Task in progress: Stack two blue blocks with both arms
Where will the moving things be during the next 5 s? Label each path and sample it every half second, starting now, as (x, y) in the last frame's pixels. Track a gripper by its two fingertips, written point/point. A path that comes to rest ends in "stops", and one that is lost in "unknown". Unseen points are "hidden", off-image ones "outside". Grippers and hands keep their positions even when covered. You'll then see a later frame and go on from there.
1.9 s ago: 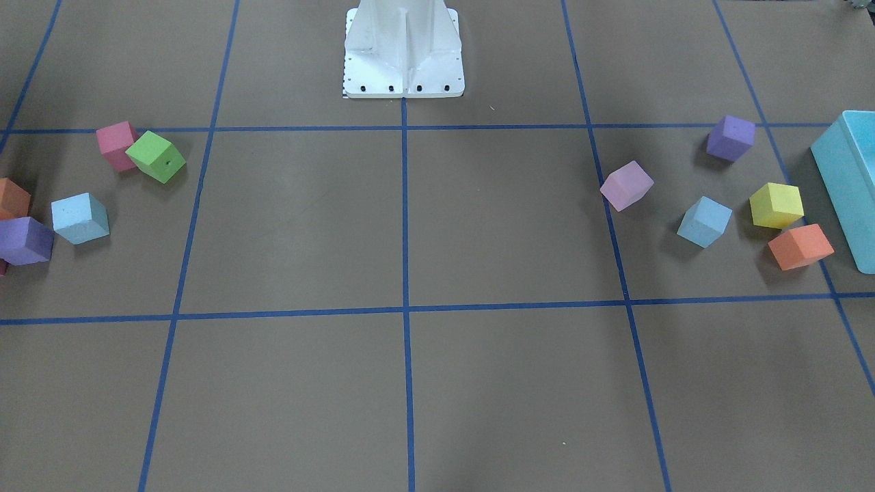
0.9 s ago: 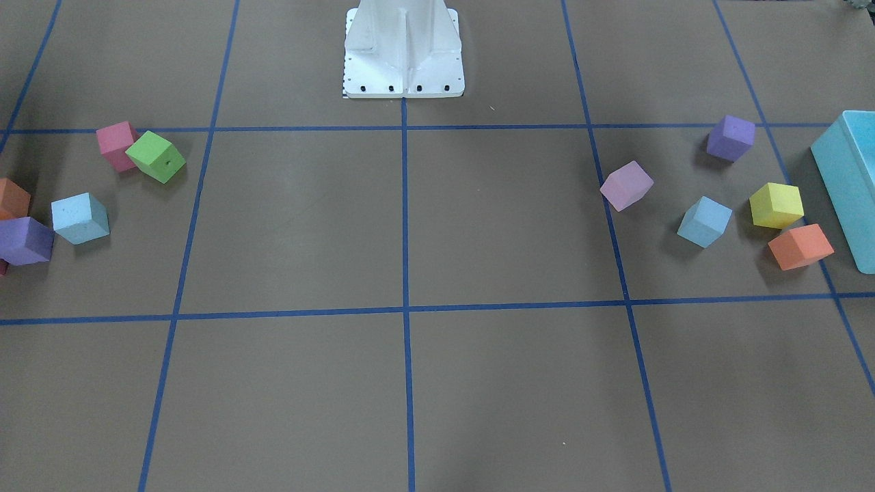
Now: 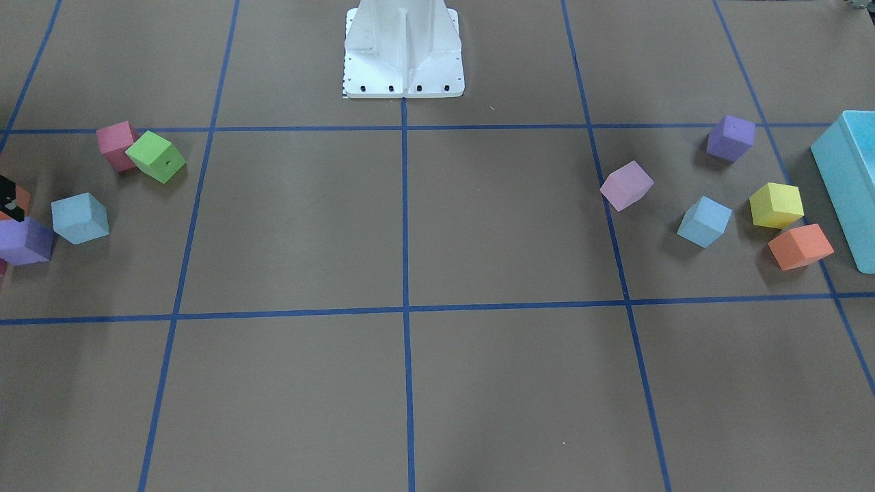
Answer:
light blue block: (81, 217) (81, 217) (81, 217) (82, 217) (86, 217) (109, 216) (213, 219) (317, 222) (403, 223) (406, 216) (407, 214)
robot's right gripper: (21, 219)/outside (82, 225)/(26, 240) (101, 212)/(49, 226) (106, 205)/(55, 218) (106, 210)/(68, 220) (114, 208)/(83, 218) (200, 235)/(167, 243) (357, 225)/(325, 227) (422, 217)/(393, 216) (422, 212)/(394, 210) (432, 209)/(392, 208)

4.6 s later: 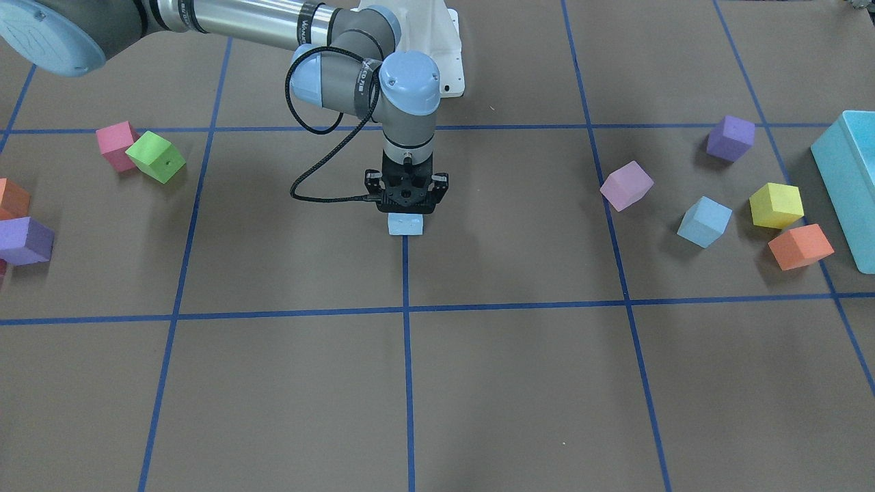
robot's left gripper: outside outside outside outside outside outside/(830, 225) (800, 241)/(750, 221) (766, 235)/(720, 214) (741, 230)/(697, 210) (732, 231)/(689, 213) (721, 232)/(690, 219)
robot's right gripper: (422, 212)/(394, 210) (436, 206)/(390, 206) (390, 213)/(332, 215) (164, 241)/(92, 252) outside outside outside stops

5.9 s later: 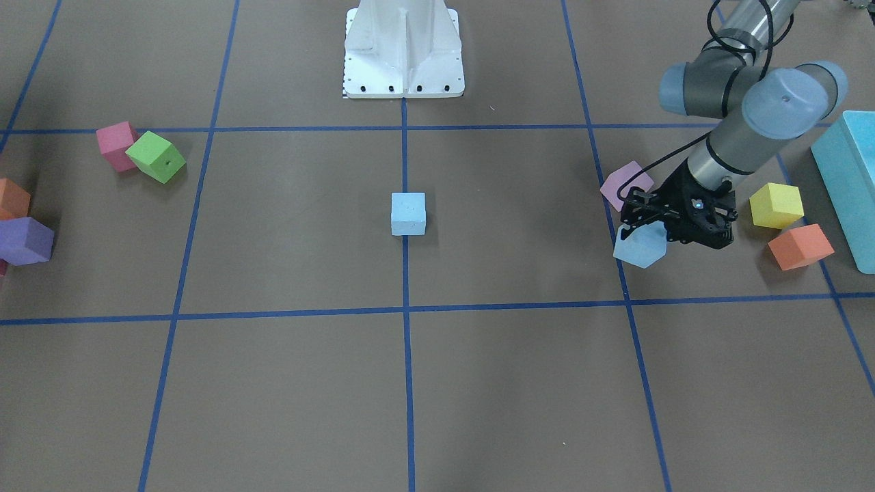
light blue block: (641, 242) (514, 229) (471, 218) (435, 208) (407, 199) stops
robot's left gripper: (649, 247)/(622, 238) (530, 233)/(500, 230) (439, 213)/(410, 212) (420, 203)/(391, 204) (422, 203)/(394, 204) (425, 201)/(392, 202) (427, 197)/(385, 197) (435, 187)/(384, 186) (510, 202)/(456, 197) (708, 232)/(651, 217) outside/(866, 193)

